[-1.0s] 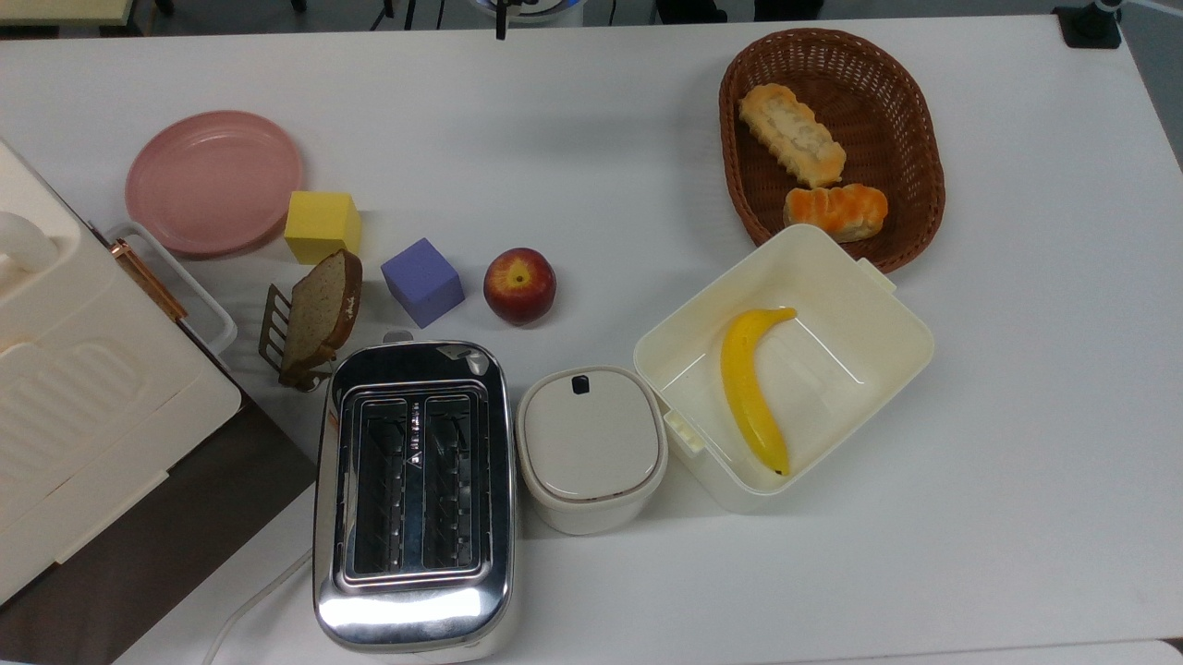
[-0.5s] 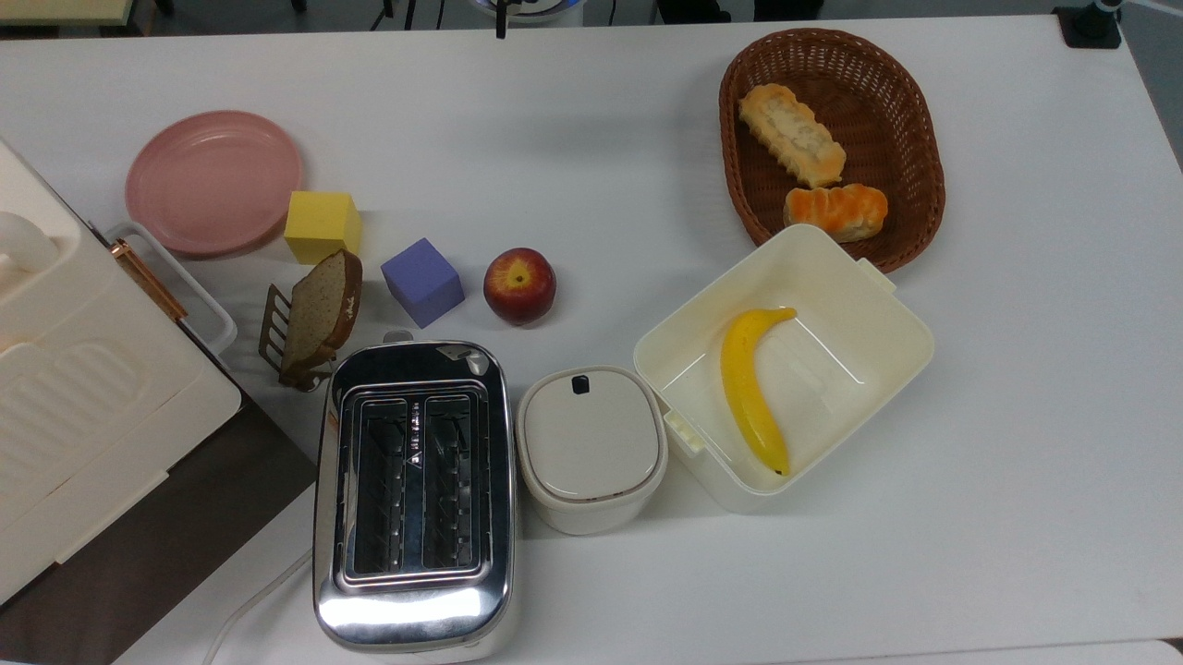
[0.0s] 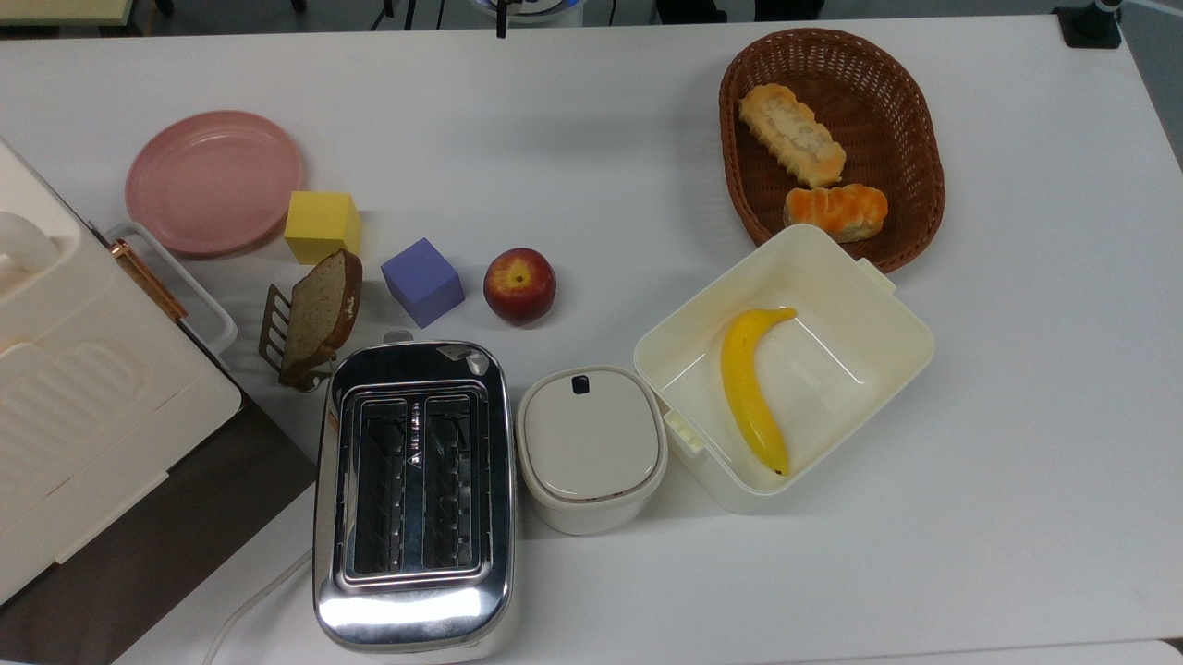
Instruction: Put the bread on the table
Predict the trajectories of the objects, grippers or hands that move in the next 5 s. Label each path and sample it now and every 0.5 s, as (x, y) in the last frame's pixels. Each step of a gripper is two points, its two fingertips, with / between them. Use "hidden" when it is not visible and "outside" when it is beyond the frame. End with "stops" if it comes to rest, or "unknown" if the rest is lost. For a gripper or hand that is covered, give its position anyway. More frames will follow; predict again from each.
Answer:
gripper: (397, 19)/(499, 36) (397, 19)/(499, 36) (397, 19)/(499, 36) (397, 19)/(499, 36) (397, 19)/(499, 36) (416, 31)/(518, 45) (593, 60)/(688, 57) (757, 40)/(830, 20) (808, 79)/(864, 54) (800, 123)/(853, 97) (781, 139)/(832, 113)

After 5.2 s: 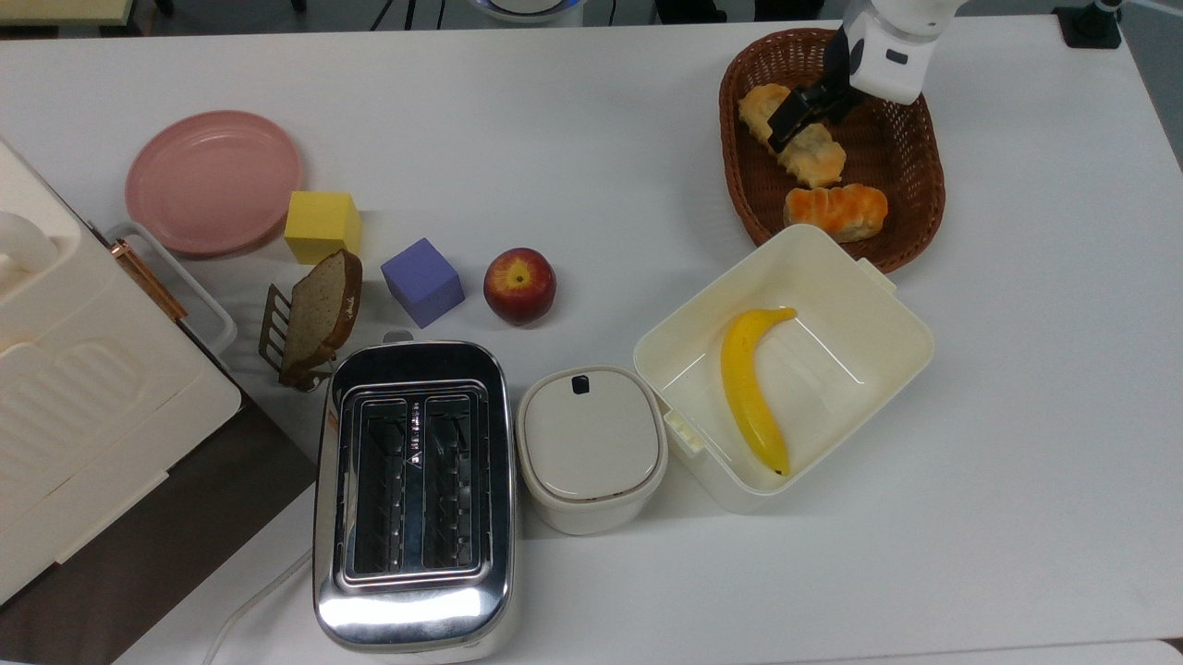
pale long bread: (791, 135) (781, 141) (773, 146) (802, 137) (811, 103) (741, 121) (665, 142) (629, 157) (659, 215) (680, 264) (680, 264)
gripper: (778, 149)/(828, 123) (766, 162)/(804, 144) (780, 158)/(787, 154) (810, 142)/(816, 140) (839, 95)/(845, 93) (732, 123)/(740, 123) (681, 140)/(690, 140) (635, 156)/(643, 157) (594, 154)/(663, 158) (550, 117)/(644, 130) outside/(623, 7)

